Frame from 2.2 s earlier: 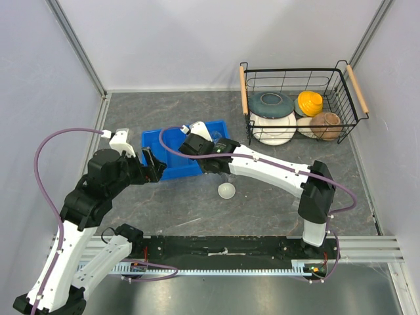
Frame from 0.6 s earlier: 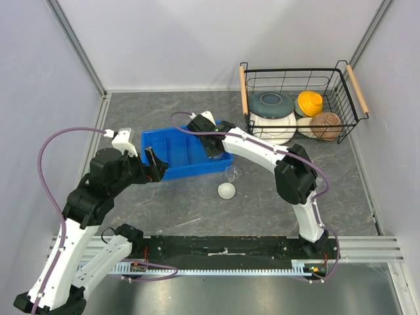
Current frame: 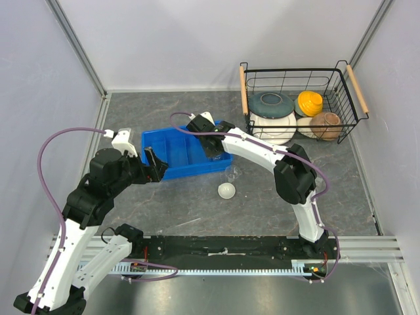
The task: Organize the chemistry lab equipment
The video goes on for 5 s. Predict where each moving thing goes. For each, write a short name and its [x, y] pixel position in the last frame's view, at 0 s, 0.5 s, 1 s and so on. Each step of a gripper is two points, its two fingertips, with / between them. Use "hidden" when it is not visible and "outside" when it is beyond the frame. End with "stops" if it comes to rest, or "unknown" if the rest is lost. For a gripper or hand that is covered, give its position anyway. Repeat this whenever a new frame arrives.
robot's left gripper: [147, 165]/[167, 164] [146, 164]/[166, 163] [147, 161]/[169, 159] [134, 156]/[153, 147] [107, 167]/[118, 149] [102, 180]/[105, 160] [97, 183]/[97, 164] [95, 185]/[95, 166] [94, 181]/[93, 163] [100, 177]/[99, 160] [97, 175]/[96, 158]
robot's right gripper: [213, 154]/[217, 152] [205, 148]/[211, 145] [207, 155]/[215, 151] [208, 185]/[215, 179] [200, 196]/[207, 190] [195, 211]/[201, 203] [199, 219]/[204, 211] stops

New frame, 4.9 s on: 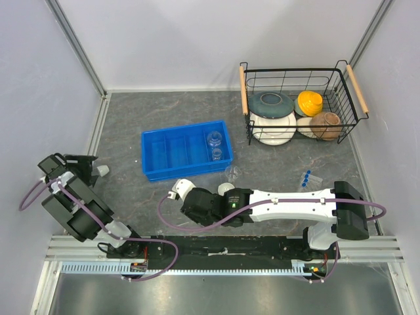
small white crucible: [103, 171] [103, 171] [105, 169] [107, 167] [106, 156] [128, 136] [163, 125] [177, 131] [188, 135] [194, 137] [192, 138]
robot's left gripper: [96, 175]/[96, 158] [100, 173]/[100, 157] [106, 169]/[107, 155] [107, 162]/[107, 162] [107, 155]/[107, 155] [125, 132]/[125, 132] [168, 125]/[168, 125] [183, 132]/[183, 132] [194, 138]/[194, 138] [202, 137]/[202, 137] [195, 142]/[195, 142]
robot's right gripper: [196, 218]/[201, 210] [196, 218]/[200, 211] [196, 218]/[200, 212] [198, 219]/[202, 214] [200, 219]/[203, 215] [213, 194]/[218, 190] [244, 151]/[263, 149] [240, 158]/[258, 155] [235, 164]/[251, 161] stops

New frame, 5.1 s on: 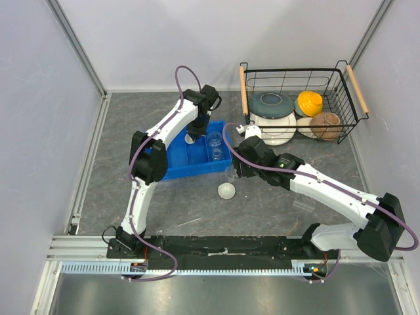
clear glass beaker: [232, 173] [232, 173] [232, 173] [232, 173] [232, 173] [232, 173] [232, 173] [232, 173] [228, 169] [215, 162] [197, 154]
robot's left gripper: [195, 141]/[195, 141] [195, 144]/[196, 144] [193, 140]/[199, 142] [197, 137]/[202, 139] [193, 136]/[204, 138] [183, 146]/[198, 148] [179, 153]/[198, 157] [177, 156]/[196, 161] [177, 159]/[196, 163] [177, 160]/[195, 165] [175, 161]/[192, 167]
robot's right gripper: [235, 168]/[251, 164] [234, 168]/[251, 164] [234, 167]/[250, 163] [233, 168]/[249, 163] [230, 170]/[246, 165] [229, 172]/[245, 168] [232, 170]/[247, 167] [237, 171]/[239, 171] [241, 172]/[241, 172] [230, 161]/[230, 161] [202, 155]/[202, 155]

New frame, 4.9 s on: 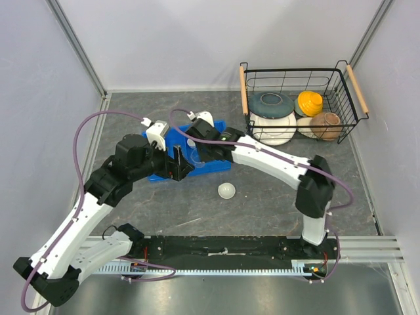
clear glass beaker: [198, 158] [194, 147] [195, 153] [197, 156] stops
robot's right gripper: [206, 155]/[206, 155] [202, 147]/[202, 147] [201, 154]/[201, 154] [202, 157]/[203, 157] [200, 157]/[206, 156] [206, 144]/[215, 142] [233, 173]/[248, 170] [233, 189]/[247, 189] [231, 191]/[242, 192] [231, 193]/[237, 194] [232, 193]/[232, 193]

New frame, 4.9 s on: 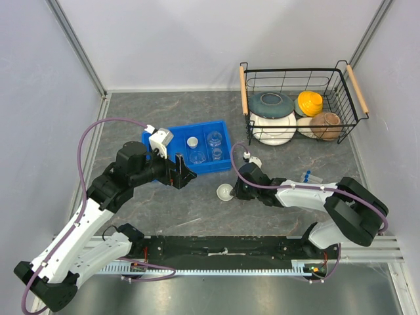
white evaporating dish: [225, 192] [215, 182] [186, 159] [174, 147] [175, 153] [175, 154] [175, 154] [175, 154] [176, 154] [177, 157] [178, 157]
robot's left gripper: [178, 166]/[196, 174] [177, 165]/[194, 174] [168, 162]/[186, 171] [170, 163]/[187, 172] [170, 163]/[188, 172] [170, 163]/[188, 172] [171, 164]/[188, 173] stops
robot's right gripper: [232, 193]/[232, 193] [224, 183]/[224, 183] [195, 158]/[195, 158] [182, 147]/[182, 147] [184, 153]/[184, 153] [183, 154]/[183, 154] [180, 153]/[183, 153] [183, 153]/[183, 153] [184, 153]/[184, 153] [183, 153]/[183, 153] [181, 157]/[183, 153]

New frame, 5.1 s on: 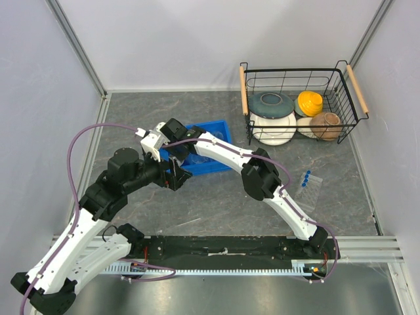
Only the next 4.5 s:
robot's left gripper: [174, 165]/[191, 173] [174, 165]/[192, 173] [176, 165]/[193, 173] [185, 173]/[201, 184] [190, 193]/[202, 211] [186, 196]/[194, 215] [181, 202]/[186, 221] [182, 211]/[183, 231] [181, 215]/[182, 233] [179, 216]/[181, 232]
robot's right gripper: [180, 157]/[183, 153] [181, 143]/[185, 138] [195, 116]/[205, 110] [233, 130]/[248, 125] [249, 159]/[264, 153] [254, 170]/[268, 164] [247, 171]/[261, 165] [238, 172]/[252, 165] [232, 171]/[246, 165] [233, 170]/[246, 164]

